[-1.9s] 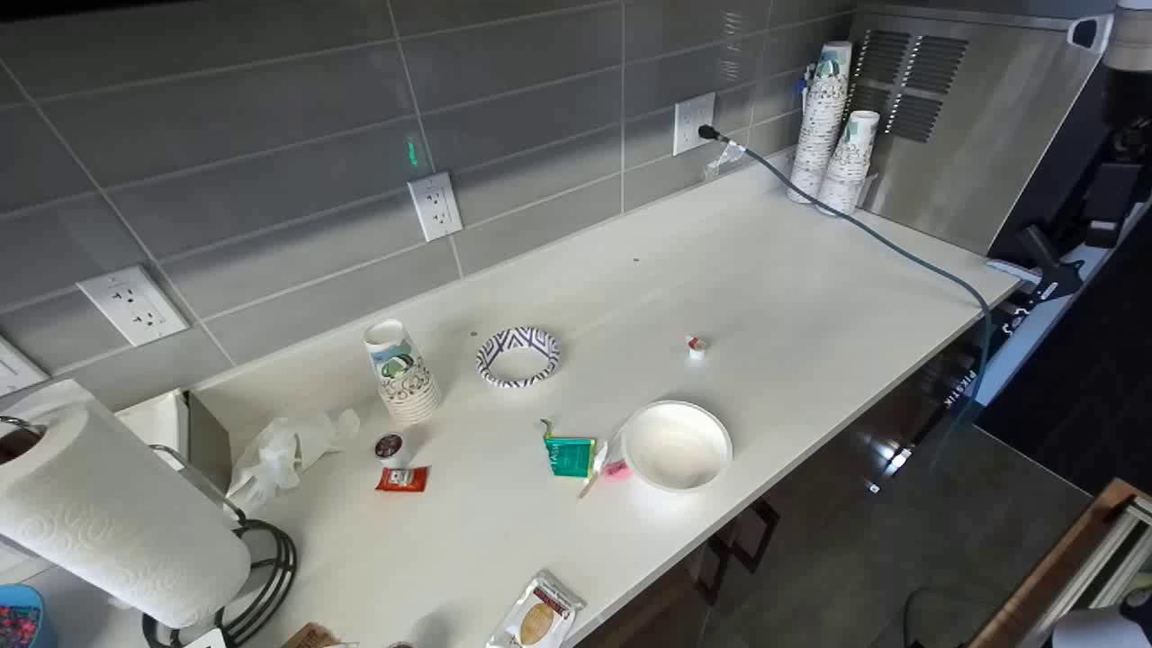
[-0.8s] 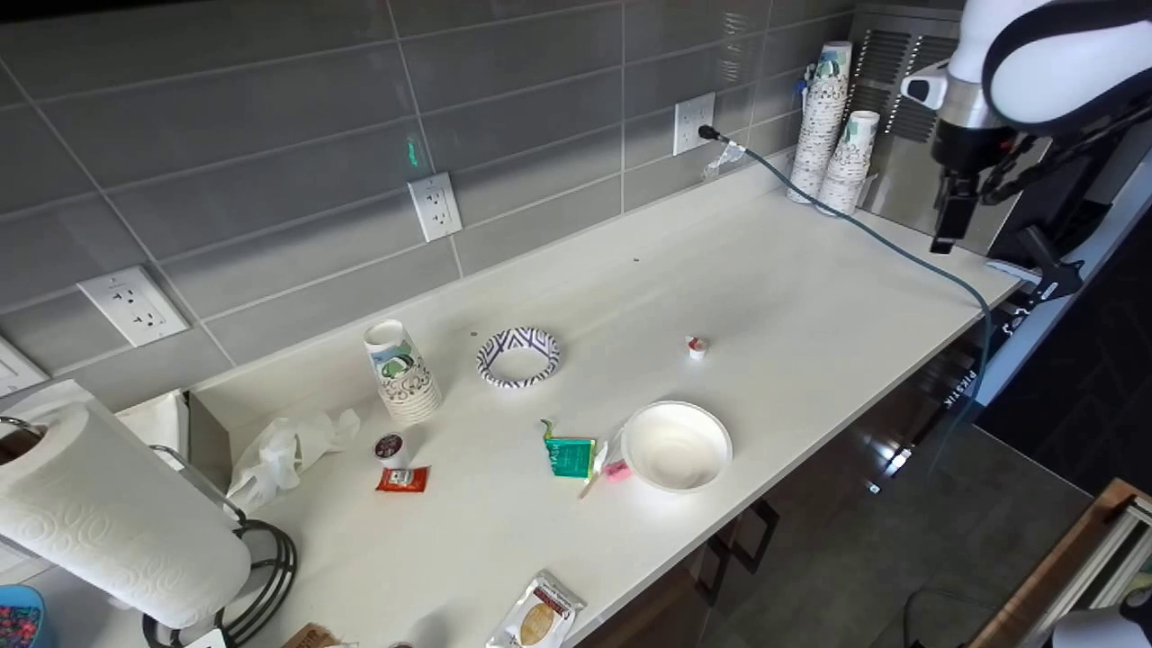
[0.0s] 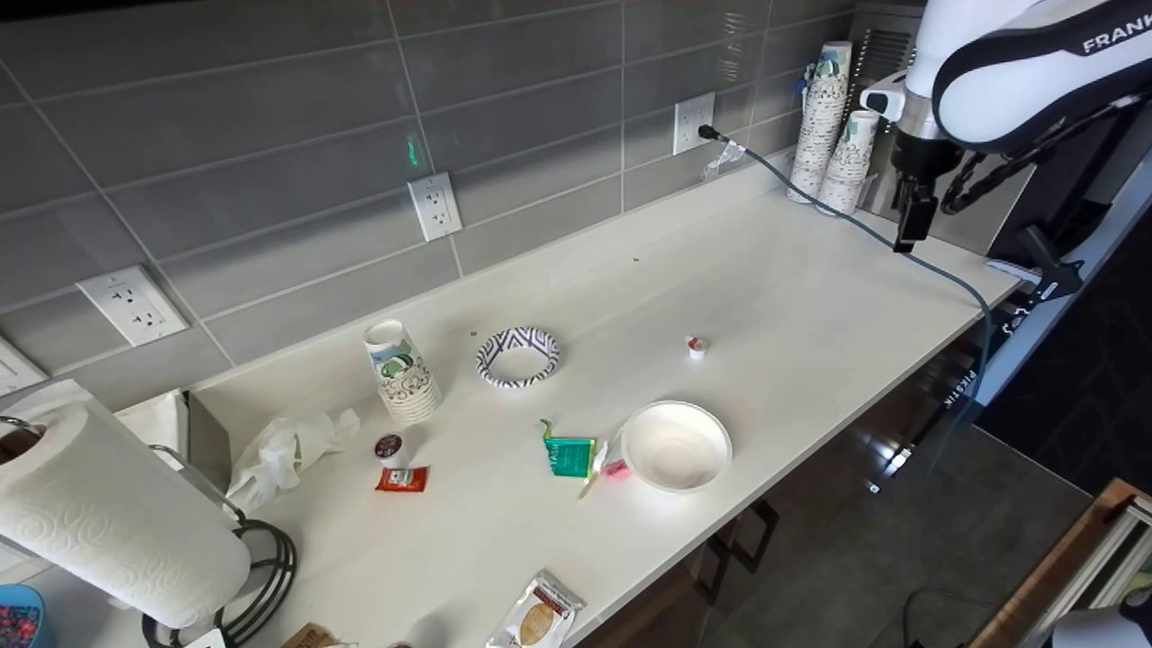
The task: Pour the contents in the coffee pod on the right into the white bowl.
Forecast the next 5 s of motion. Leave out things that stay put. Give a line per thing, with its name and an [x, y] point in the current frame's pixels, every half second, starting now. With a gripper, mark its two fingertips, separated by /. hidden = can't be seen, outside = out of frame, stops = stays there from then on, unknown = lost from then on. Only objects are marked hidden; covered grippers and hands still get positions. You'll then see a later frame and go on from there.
gripper: [898, 209]/[901, 249] [833, 251]/[815, 283] [797, 261]/[772, 287] [772, 275]/[742, 295] [737, 283]/[706, 302] [729, 313]/[704, 336] [725, 330]/[701, 354] [726, 338]/[703, 362] [718, 336]/[696, 360] [713, 337]/[692, 362] [705, 337]/[686, 360]

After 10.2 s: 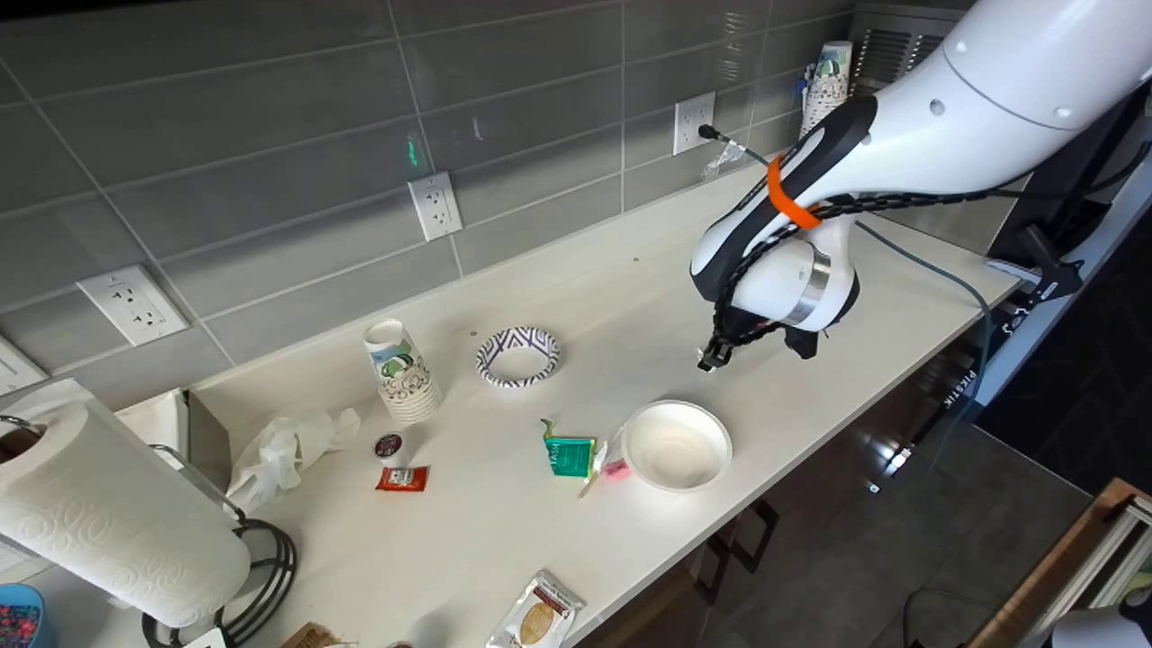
small white creamer pod with red lid: [706, 360] [707, 364] [707, 367] [716, 379] [721, 399] [713, 404] stops
gripper: [705, 362]/[703, 368] [707, 361]/[706, 368] [707, 367]/[707, 374] [715, 378]/[716, 386] [721, 398]/[725, 406] [713, 406]/[716, 413] [711, 406]/[713, 410] [711, 407]/[712, 410] [708, 416]/[710, 419] [711, 416]/[713, 420] [716, 412]/[718, 415]

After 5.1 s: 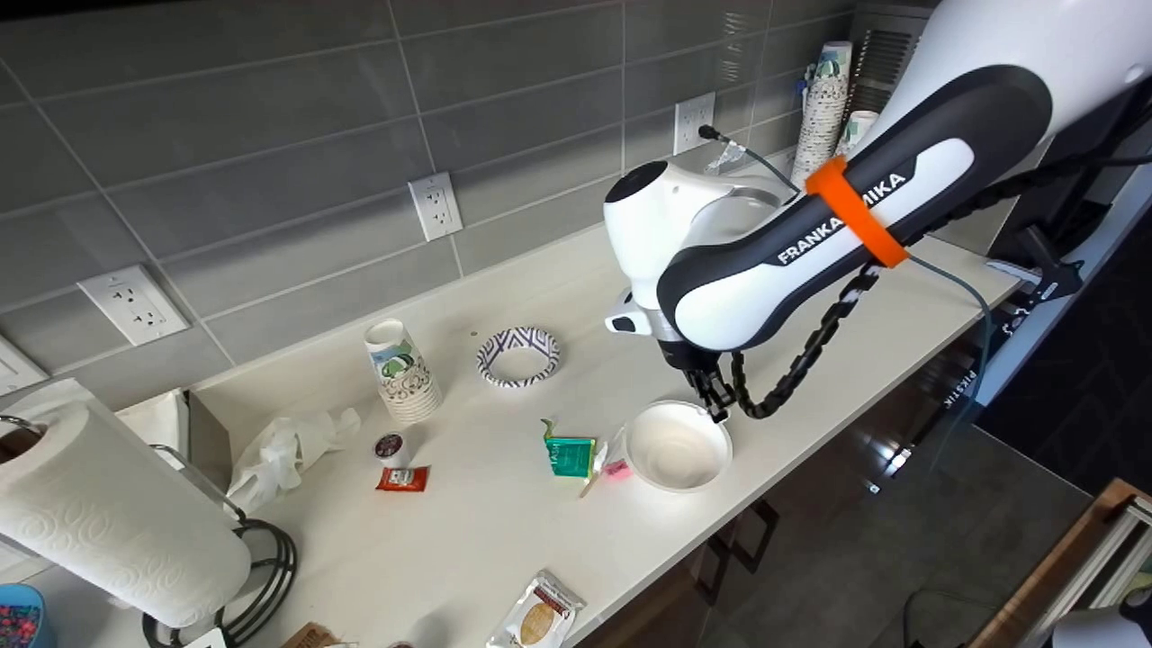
small white creamer pod with red lid: [715, 412] [710, 417] [698, 421] [691, 423] [684, 424] [679, 425] hidden hidden hidden hidden hidden
gripper: [716, 412]/[719, 415] [712, 418]/[715, 422] [702, 419]/[708, 425] [696, 415]/[702, 421] [684, 418]/[691, 423] [672, 423]/[680, 428] [669, 403]/[678, 409] [671, 387]/[681, 393] [677, 381]/[687, 387] [699, 383]/[711, 389] [709, 387]/[719, 392]

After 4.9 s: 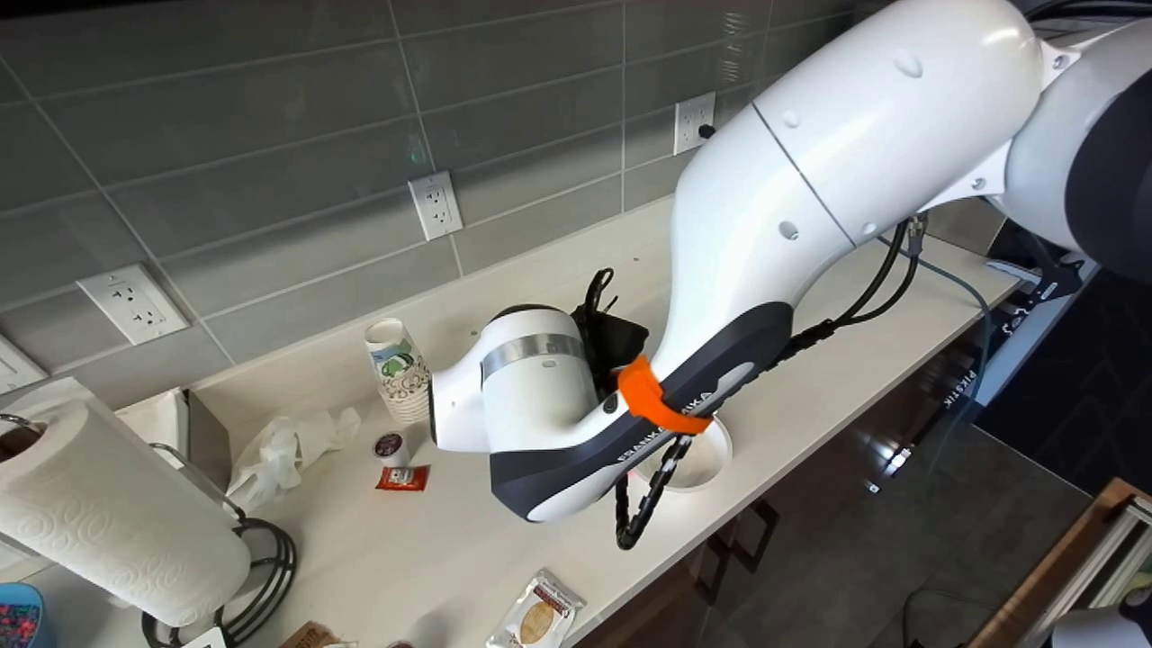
small white creamer pod with red lid: hidden hidden hidden hidden hidden hidden hidden [675, 428] [667, 436] [654, 450] [649, 457]
gripper: [707, 389]/[718, 394] [709, 380]/[718, 383] [705, 370]/[715, 373] [707, 364]/[717, 367] [705, 361]/[715, 364] [701, 365]/[711, 368] [703, 384]/[712, 387] [683, 413]/[693, 419] [664, 432]/[672, 440] [649, 446]/[654, 456] [651, 449]/[655, 460]

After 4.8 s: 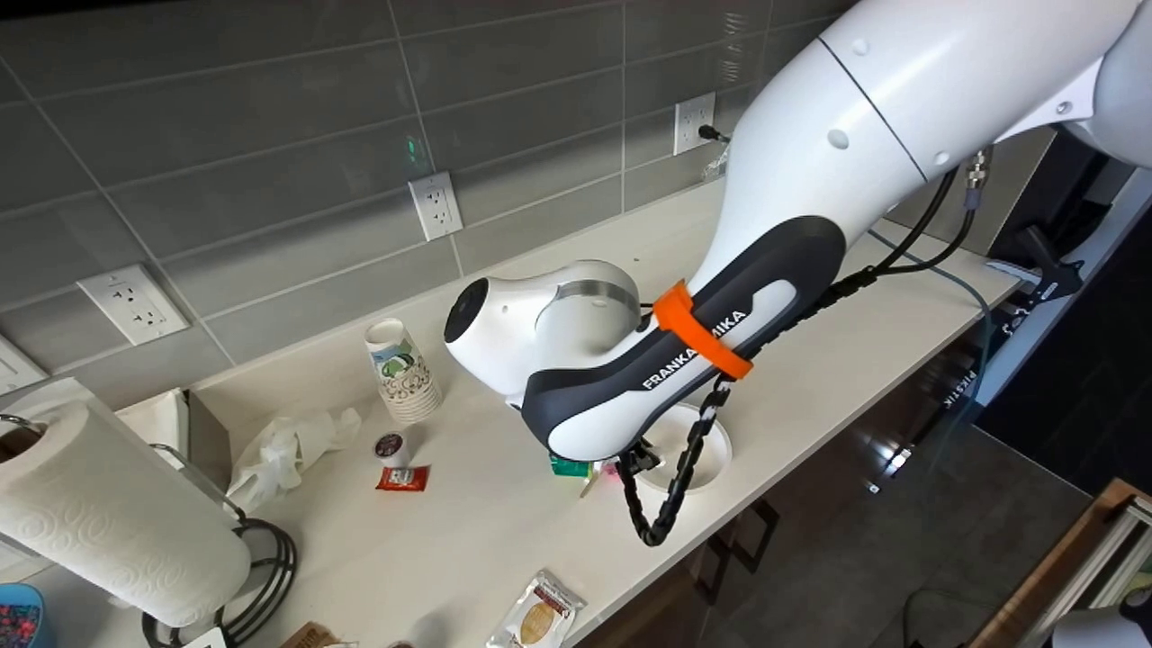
small white creamer pod with red lid: [648, 457] [651, 456] [655, 353] [666, 263] [699, 257] [717, 276] [736, 291] [752, 299] [768, 308] [762, 324] [739, 333]
gripper: [648, 449]/[653, 459] [655, 449]/[658, 459] [654, 379]/[654, 389] [686, 248]/[685, 257] [705, 250]/[703, 260] [722, 270]/[721, 276] [740, 285]/[738, 293] [755, 293]/[753, 300] [768, 300]/[766, 306] [783, 313]/[777, 325] [788, 309]/[774, 337]

